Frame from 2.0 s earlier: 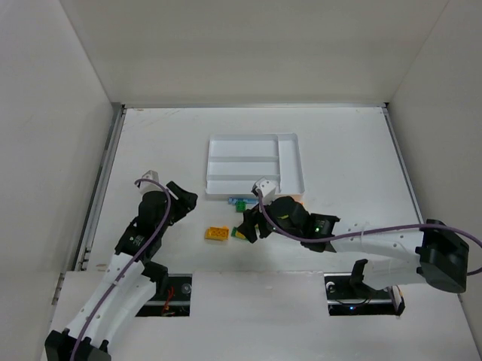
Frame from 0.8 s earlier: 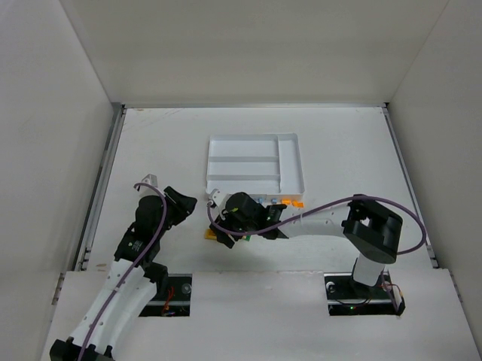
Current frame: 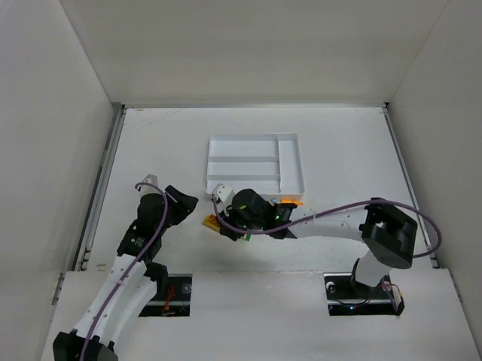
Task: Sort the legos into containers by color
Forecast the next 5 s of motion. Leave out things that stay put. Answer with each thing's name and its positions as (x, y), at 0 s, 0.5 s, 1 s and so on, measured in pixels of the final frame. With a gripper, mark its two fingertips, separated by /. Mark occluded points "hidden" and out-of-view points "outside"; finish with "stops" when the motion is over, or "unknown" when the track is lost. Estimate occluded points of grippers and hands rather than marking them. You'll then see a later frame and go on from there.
yellow brick with black stripes: (212, 225) (220, 183) (207, 175) (204, 177) (207, 178) (210, 179) (214, 181) (215, 180) (211, 180) (211, 182) (210, 185)
long yellow brick: (215, 222) (227, 179) (215, 174) (212, 175) (214, 176) (217, 177) (220, 177) (222, 176) (219, 177) (218, 177) (233, 166)
robot's left gripper: (187, 205)/(196, 198) (189, 183)/(196, 175) (198, 178)/(203, 171) (201, 174)/(204, 169) (201, 173)/(203, 170) (203, 177)/(206, 173) (203, 182)/(205, 179) (204, 181)/(208, 177) (206, 180)/(210, 174) (210, 176)/(212, 172) (209, 176)/(211, 172)
robot's right gripper: (221, 231)/(225, 224) (227, 193)/(232, 191) (216, 183)/(218, 186) (211, 186)/(212, 189) (213, 186)/(214, 190) (219, 187)/(221, 191) (225, 187)/(227, 190) (224, 185)/(226, 189) (224, 182)/(225, 185) stops

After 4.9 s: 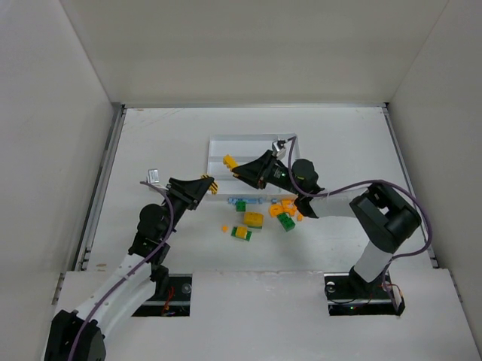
yellow brick with black stripes: (210, 184) (209, 186) (210, 185) (213, 184) (215, 183) (218, 183) (221, 183) (223, 182) (227, 184) (224, 186) (223, 187)
long yellow brick: (231, 164) (241, 175) (241, 178) (237, 178) (240, 181) stops
robot's left gripper: (209, 180)/(211, 177) (206, 181)/(210, 178) (205, 181)/(210, 176) (209, 180)/(215, 176) (211, 180)/(218, 175) (213, 180)/(220, 175) (214, 179)/(220, 174) (215, 179)/(221, 173) (215, 181)/(222, 173) (212, 180)/(217, 175) (215, 192)/(221, 189)
robot's right gripper: (232, 171)/(233, 174) (238, 182)/(242, 185) (248, 177)/(255, 177) (237, 184)/(244, 183) (232, 183)/(244, 181) (247, 182)/(258, 180) (246, 184)/(256, 181) (244, 183)/(258, 179) (245, 185)/(258, 181) (246, 206)/(258, 199) (250, 228)/(264, 214)

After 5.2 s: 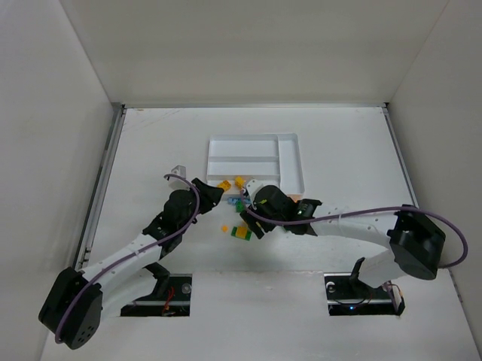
rounded yellow brick: (254, 219) hidden (251, 203) (242, 181) (234, 170) (231, 169) (230, 169) (230, 169) (229, 170) (239, 171) (246, 171)
small dark green brick: hidden hidden (249, 208) (234, 185) (225, 174) (222, 172) (220, 172) (220, 172) (219, 174) (212, 174) (204, 178)
robot's left gripper: (215, 192)/(221, 188) (212, 195)/(218, 191) (213, 193)/(223, 188) (217, 180)/(224, 173) (216, 177)/(221, 170) (217, 173)/(219, 168) (216, 171)/(218, 168) (216, 171)/(218, 167) (217, 171)/(219, 167) (214, 172)/(215, 168) (203, 175)/(205, 171)
robot's right gripper: (251, 227)/(264, 213) (250, 222)/(258, 213) (262, 195)/(270, 191) (240, 180)/(245, 181) (232, 170)/(234, 174) (230, 168)/(230, 173) (229, 168)/(229, 173) (228, 169)/(228, 174) (228, 170)/(228, 175) (236, 172)/(236, 177) (245, 170)/(247, 174)

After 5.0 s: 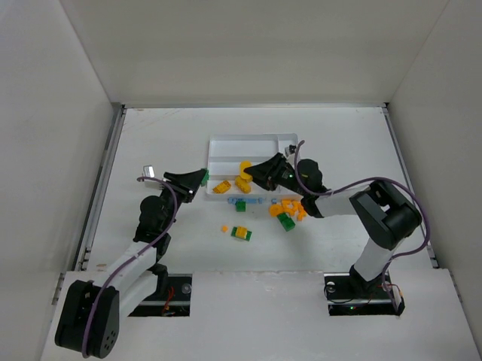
rounded yellow brick: (246, 171) (251, 169) (257, 180) (253, 184) (253, 184) (253, 184) (253, 184) (253, 184) (253, 184) (253, 184) hidden
small dark green brick: (204, 178) (207, 186) (211, 186) (219, 177) hidden hidden (221, 167) stops
flat green rectangular plate: (241, 234) (241, 234) (241, 234) (241, 234) (241, 234) (241, 234) (241, 234) (241, 234) (241, 234) (240, 229) (239, 211)
small square yellow brick: (241, 232) (241, 232) (241, 232) (241, 232) (241, 232) (241, 232) (241, 232) (241, 232) (241, 232) hidden (239, 212)
robot's left gripper: (202, 174)/(204, 170) (205, 183)/(208, 179) (208, 183)/(212, 179) (216, 170)/(222, 166) (216, 162)/(224, 159) (214, 165)/(224, 162) (211, 167)/(219, 163) (207, 189)/(215, 186) (206, 198)/(213, 195) (208, 200)/(215, 197) (222, 203)/(229, 200)
robot's right gripper: (245, 170)/(246, 175) (250, 170)/(257, 171) (255, 182)/(263, 182) (259, 178)/(266, 177) (258, 179)/(264, 178) (250, 185)/(262, 182) (238, 209)/(246, 204) (237, 235)/(248, 224) (238, 236)/(247, 226) (240, 234)/(246, 228) (238, 215)/(244, 209)

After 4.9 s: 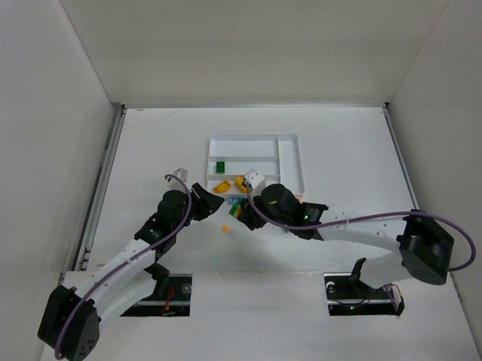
flat green rectangular plate: (239, 211) (238, 211) (238, 210) (239, 210) (239, 209) (235, 209) (233, 196) (232, 181) (233, 169) stops
small square yellow brick: (240, 212) (239, 212) (239, 211) (241, 210) (242, 209) hidden hidden hidden (275, 181) stops
robot's left gripper: (215, 202)/(222, 199) (230, 202)/(235, 199) (232, 203)/(237, 201) (234, 204)/(236, 202) (234, 202)/(237, 200) (228, 198)/(231, 197) (226, 190)/(229, 188) (226, 171)/(228, 169) (226, 157)/(229, 155) (227, 158)/(231, 156) (218, 158)/(227, 152)
robot's right gripper: (238, 217)/(244, 211) (237, 216)/(243, 210) (237, 215)/(244, 210) (239, 215)/(245, 210) (240, 212)/(246, 208) (252, 197)/(258, 194) (260, 186)/(268, 185) (263, 184)/(276, 184) (274, 185)/(281, 184) (273, 184)/(281, 183) (276, 186)/(278, 186)

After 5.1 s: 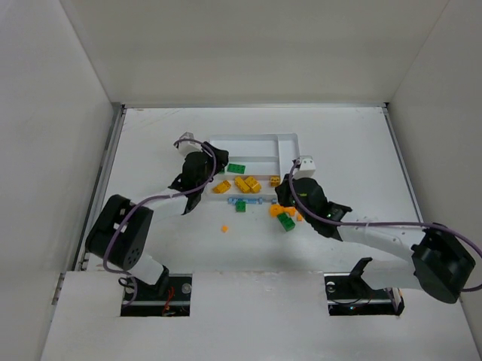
green brick: (283, 219) hidden hidden (280, 215) (280, 215) (281, 214) (272, 207) (263, 206) (255, 208) (246, 209) (234, 200)
green brick: (288, 225) hidden hidden hidden hidden hidden (274, 212) (272, 206) (270, 197) (267, 188) (248, 166)
robot's left gripper: (217, 158)/(227, 152) (227, 178)/(236, 176) (230, 182)/(239, 180) (232, 185)/(241, 184) (233, 186)/(241, 184) (234, 189)/(242, 187) (245, 201)/(255, 199) (248, 200)/(257, 198) (253, 195)/(256, 194) (242, 196)/(245, 195) (228, 186)/(231, 185)
robot's right gripper: (276, 188)/(278, 188) (280, 223)/(295, 222) (285, 222)/(299, 221) (282, 218)/(292, 217) (281, 218)/(292, 217) (282, 219)/(290, 218) (274, 214)/(282, 213) (260, 209)/(267, 207) (255, 208)/(262, 207) (264, 187)/(270, 187) (244, 164)/(252, 164)

